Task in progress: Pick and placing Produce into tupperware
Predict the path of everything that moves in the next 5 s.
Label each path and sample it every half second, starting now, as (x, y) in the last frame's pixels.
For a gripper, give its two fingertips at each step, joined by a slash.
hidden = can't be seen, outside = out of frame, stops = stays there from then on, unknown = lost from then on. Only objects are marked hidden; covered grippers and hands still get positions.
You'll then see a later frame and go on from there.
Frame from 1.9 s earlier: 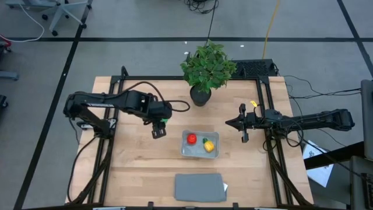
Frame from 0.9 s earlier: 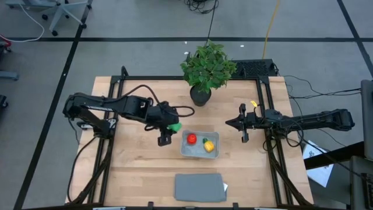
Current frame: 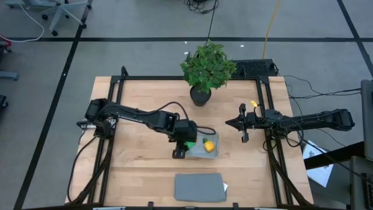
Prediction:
green toy pear: (189, 143) (199, 143) (202, 146) (204, 146) (204, 145) (202, 145) stops
robot's left gripper: (190, 141)/(189, 149) (201, 140)/(199, 148) (206, 143)/(203, 151) (206, 144)/(203, 152) (207, 143)/(204, 151) (205, 141)/(203, 149) (200, 142)/(198, 149) stops

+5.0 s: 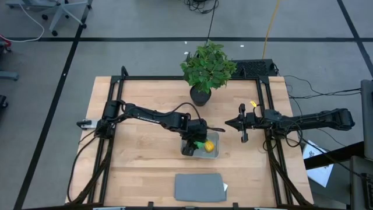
robot's left gripper: (201, 140)/(199, 148) (201, 141)/(198, 149) (204, 143)/(200, 151) (204, 144)/(199, 151) (204, 147)/(198, 154) (204, 147)/(198, 153) (204, 147)/(199, 153) (203, 146)/(197, 152) (203, 146)/(197, 152) (204, 145)/(199, 151) (207, 145)/(201, 151)

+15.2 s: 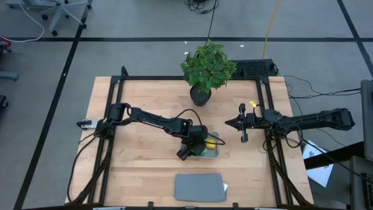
robot's left gripper: (202, 149)/(196, 155) (202, 149)/(196, 155) (203, 148)/(196, 156) (203, 146)/(196, 155) (204, 145)/(195, 155) (205, 143)/(196, 154) (204, 143)/(196, 153) (205, 142)/(196, 153) (206, 135)/(199, 145) (199, 133)/(199, 133) (186, 117)/(186, 117)

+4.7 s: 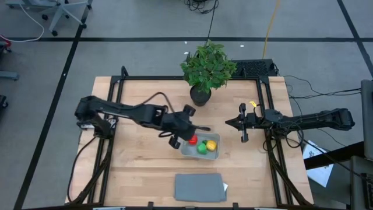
robot's left gripper: (196, 128)/(196, 128) (180, 114)/(180, 114) (166, 117)/(166, 117) (158, 121)/(158, 121) (164, 134)/(164, 134) (178, 140)/(178, 140) (182, 141)/(182, 141) (183, 145)/(183, 145) (184, 149)/(184, 149) stops

